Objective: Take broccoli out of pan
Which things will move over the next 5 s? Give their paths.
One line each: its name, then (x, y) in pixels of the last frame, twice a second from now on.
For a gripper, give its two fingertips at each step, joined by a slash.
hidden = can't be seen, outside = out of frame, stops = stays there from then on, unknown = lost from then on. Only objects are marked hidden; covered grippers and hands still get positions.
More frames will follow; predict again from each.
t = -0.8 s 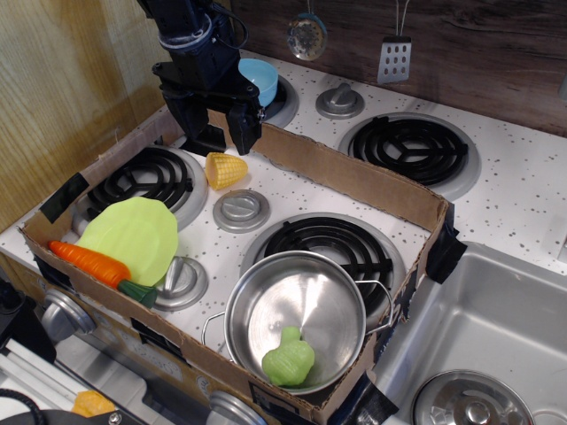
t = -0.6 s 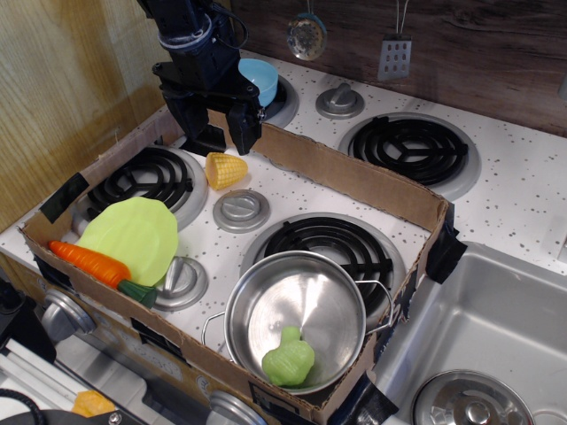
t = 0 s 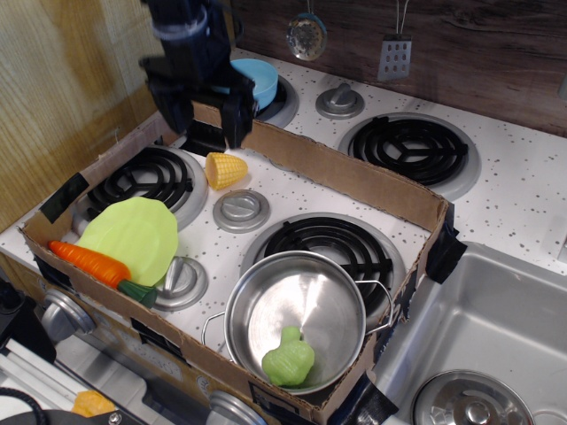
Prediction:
green toy broccoli: (288, 359) (288, 359) (288, 359) (288, 359) (288, 357) (300, 354) (315, 355) (311, 340) (268, 232) (214, 171) (164, 166)
black robot gripper: (180, 133)/(234, 147) (182, 143)/(258, 144) (211, 234)/(297, 227) (232, 305)/(319, 293) (244, 338)/(326, 321) (259, 364)/(337, 342) (283, 358)/(332, 341) (285, 331)/(320, 322) (250, 220)/(282, 217) (202, 160)/(229, 162) (159, 156)/(181, 161)

